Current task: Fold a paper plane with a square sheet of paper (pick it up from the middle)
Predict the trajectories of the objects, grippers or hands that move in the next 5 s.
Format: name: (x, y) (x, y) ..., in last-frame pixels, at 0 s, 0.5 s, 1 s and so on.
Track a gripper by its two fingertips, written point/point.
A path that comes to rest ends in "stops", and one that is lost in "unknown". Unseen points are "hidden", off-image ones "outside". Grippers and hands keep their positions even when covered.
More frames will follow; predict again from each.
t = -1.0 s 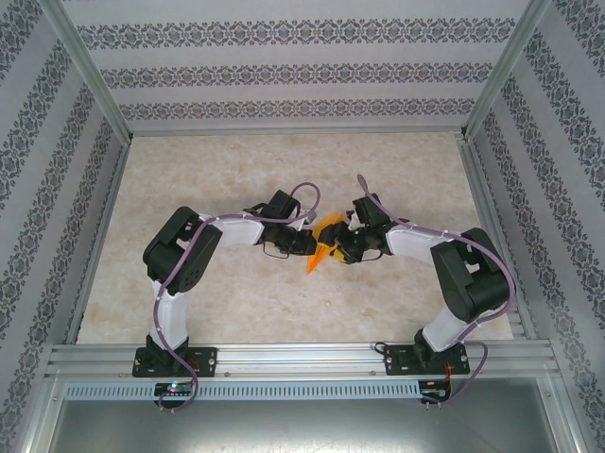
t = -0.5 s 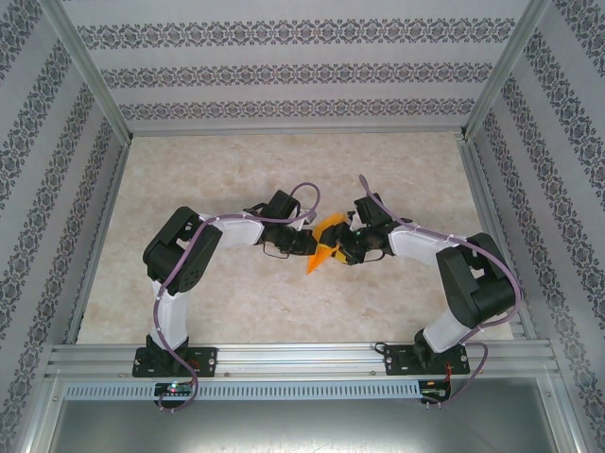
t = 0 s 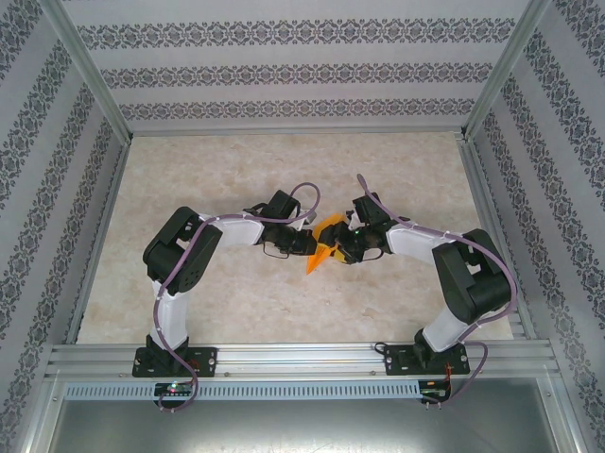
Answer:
robot's right gripper: (319, 244)/(331, 254) (315, 239)/(326, 249) (312, 239)/(321, 249) (314, 238)/(322, 249) (319, 237)/(325, 248) (321, 236)/(328, 247) (321, 237)/(326, 247) (325, 244)/(328, 249) (323, 247)/(325, 249) (323, 248)/(324, 249) (335, 254)/(335, 254)

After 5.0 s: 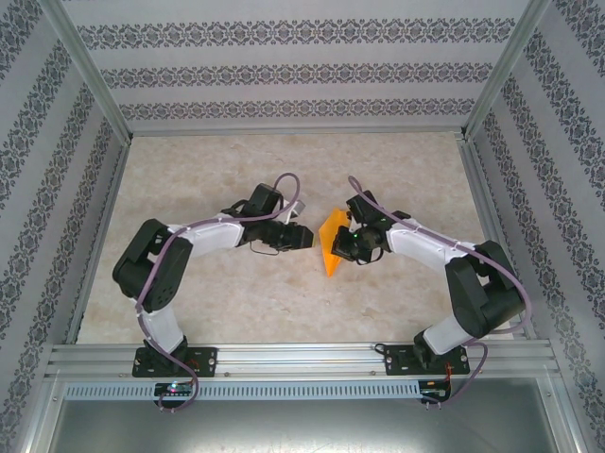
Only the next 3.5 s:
orange paper plane: (336, 240) (319, 250) (314, 251) stops
robot's left gripper: (307, 246)/(315, 245) (282, 253)/(292, 252) (269, 259)/(279, 258) (267, 262)/(278, 261) (267, 263)/(278, 262) (265, 240)/(279, 240) (213, 214)/(245, 216) (179, 210)/(212, 208)
robot's right gripper: (335, 254)/(335, 254) (324, 264)/(324, 264) (322, 264)/(322, 264) (320, 265)/(320, 265) (316, 265)/(319, 265) (310, 256)/(322, 255) (337, 225)/(359, 224) (381, 208)/(411, 209)

